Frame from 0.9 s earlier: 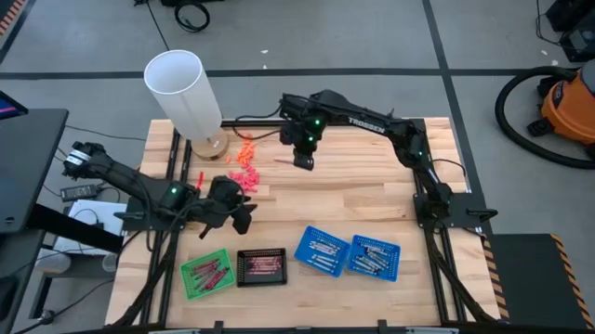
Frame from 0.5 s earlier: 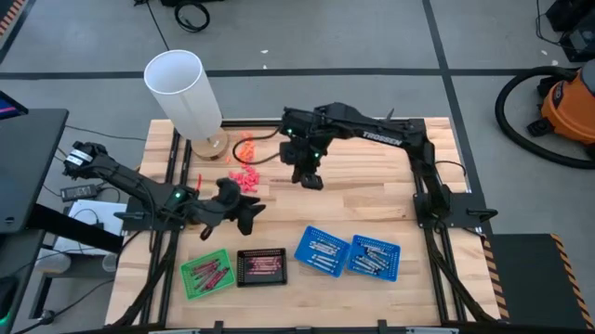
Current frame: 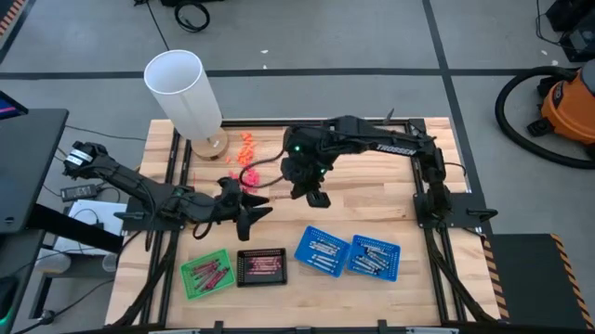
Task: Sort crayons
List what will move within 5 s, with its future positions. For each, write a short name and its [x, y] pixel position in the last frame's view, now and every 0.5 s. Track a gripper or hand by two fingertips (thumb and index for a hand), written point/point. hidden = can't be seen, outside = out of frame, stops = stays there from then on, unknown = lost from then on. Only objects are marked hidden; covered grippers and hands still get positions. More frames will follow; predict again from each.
robot's left gripper: [270, 201]/[272, 208] [261, 220]/[261, 229] [238, 237]/[237, 244] [227, 225]/[226, 232] [224, 210]/[223, 217] [222, 200]/[222, 206] [222, 196]/[221, 201] [226, 193]/[225, 197] [226, 178]/[226, 181] [227, 171]/[228, 173] [225, 169]/[226, 170]
robot's right gripper: [294, 198]/[294, 198] [290, 231]/[290, 231] [274, 260]/[274, 260] [271, 268]/[271, 268] [269, 264]/[269, 258] [273, 242]/[274, 235] [280, 226]/[280, 220] [306, 212]/[308, 207] [330, 179]/[332, 176] [348, 164]/[350, 162] [351, 170]/[353, 168]

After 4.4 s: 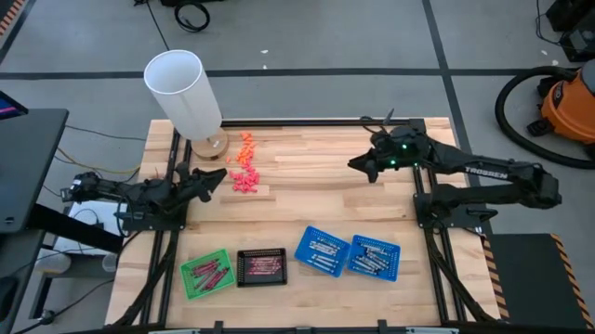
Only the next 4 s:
human hand: outside outside outside outside outside [4, 272]/[20, 274] [3, 276]/[18, 275] [3, 281]/[17, 276] [2, 286]/[15, 277]
robot's right gripper: [348, 164]/[349, 162] [351, 169]/[352, 167] [356, 175]/[357, 174] [364, 187]/[366, 184] stops

